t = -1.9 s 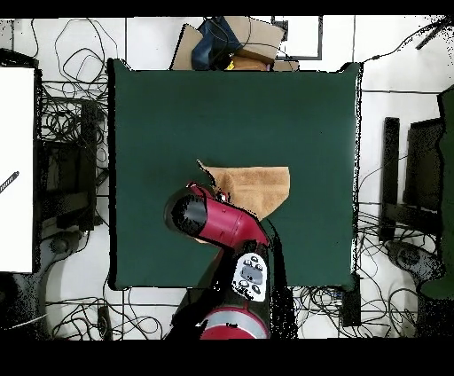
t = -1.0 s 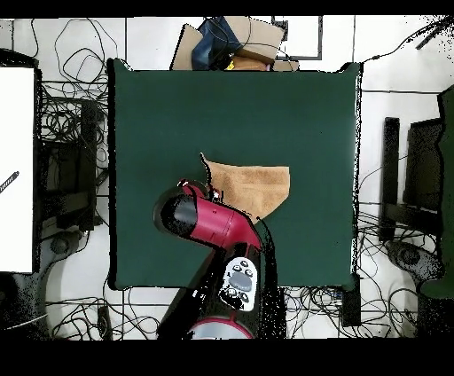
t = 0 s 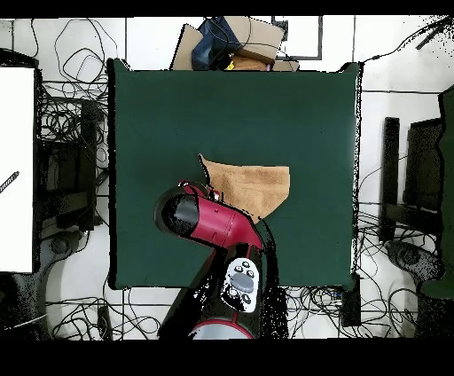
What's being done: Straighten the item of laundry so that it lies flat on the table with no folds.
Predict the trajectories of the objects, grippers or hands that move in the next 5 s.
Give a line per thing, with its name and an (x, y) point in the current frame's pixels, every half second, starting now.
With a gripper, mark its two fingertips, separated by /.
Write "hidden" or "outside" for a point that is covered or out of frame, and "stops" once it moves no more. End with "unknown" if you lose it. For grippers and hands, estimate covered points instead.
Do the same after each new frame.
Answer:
gripper: (207, 188)/(207, 188) (205, 190)/(205, 190) (205, 195)/(205, 195) (209, 195)/(209, 195) (209, 191)/(209, 191) (204, 187)/(213, 191) (202, 186)/(216, 191) (205, 185)/(218, 190) (211, 187)/(224, 192) (220, 189)/(232, 195) (224, 189)/(236, 195)

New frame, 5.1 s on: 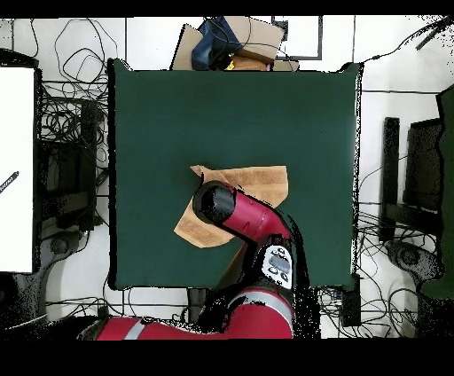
gripper: (224, 190)/(236, 196) (223, 191)/(235, 197) (222, 191)/(234, 197) (220, 191)/(232, 196) (220, 190)/(232, 196) (215, 195)/(227, 200) (212, 205)/(225, 209) (227, 208)/(240, 213) (236, 213)/(248, 218) stops

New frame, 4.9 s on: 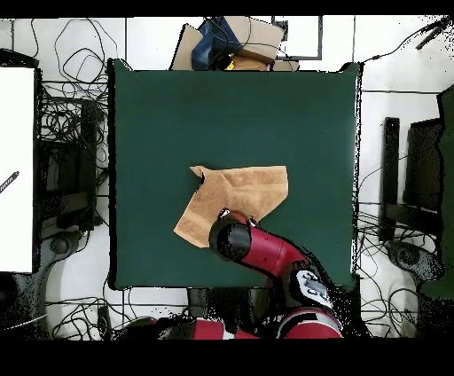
gripper: (234, 214)/(246, 218) (233, 214)/(246, 218) (235, 215)/(247, 219) (237, 216)/(249, 221) (237, 215)/(249, 220) (238, 212)/(250, 217) (242, 203)/(255, 208) (248, 202)/(260, 208) (248, 213)/(260, 217) (245, 218)/(257, 222) (245, 218)/(257, 223)

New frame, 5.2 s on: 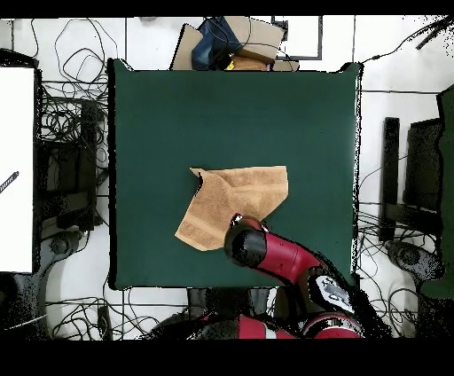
tan towel: (230, 203) (230, 203) (230, 203) (230, 204) (230, 204) (230, 204) (230, 204) (229, 204) (228, 203) (225, 200) (223, 196)
gripper: (244, 219)/(257, 223) (245, 219)/(257, 223) (244, 221)/(256, 226) (244, 221)/(255, 225) (243, 221)/(255, 225) (244, 219)/(252, 222) (247, 220)/(247, 220) (246, 219)/(246, 219) (244, 218)/(244, 218) (239, 214)/(239, 214) (238, 211)/(238, 211)

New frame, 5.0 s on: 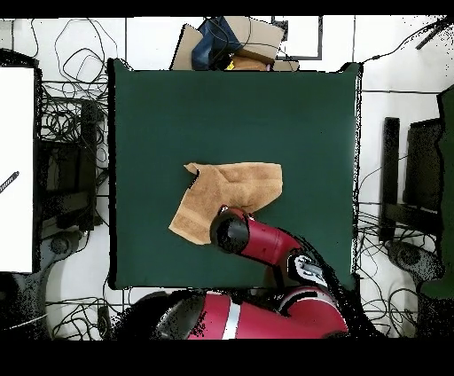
tan towel: (223, 196) (222, 193) (221, 191) (217, 189) (215, 189) (216, 190) (216, 189) (216, 189) (216, 189) (215, 192) (215, 194)
gripper: (238, 211)/(238, 211) (240, 208)/(240, 208) (239, 206)/(239, 206) (232, 205)/(232, 205) (231, 208)/(231, 208) (234, 207)/(234, 207) (234, 203)/(234, 203) (232, 202)/(232, 202) (233, 204)/(233, 204) (227, 206)/(227, 206) (226, 204)/(226, 204)

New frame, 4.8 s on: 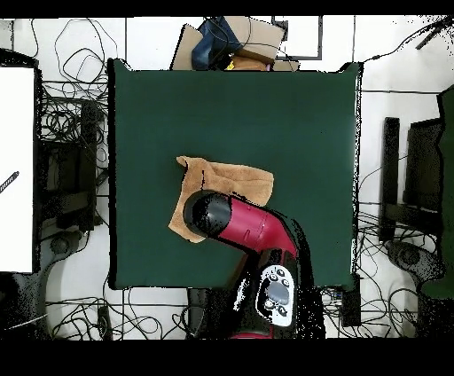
tan towel: (214, 194) (215, 194) (218, 195) (220, 196) (219, 197) (220, 197) (221, 198) (226, 203) stops
gripper: (227, 205)/(227, 205) (225, 204)/(225, 204) (229, 203)/(229, 203) (232, 203)/(232, 203) (230, 205)/(230, 205) (230, 204)/(230, 204) (228, 203)/(233, 205) (224, 198)/(238, 205) (226, 199)/(239, 205) (231, 203)/(244, 209) (232, 204)/(244, 210)

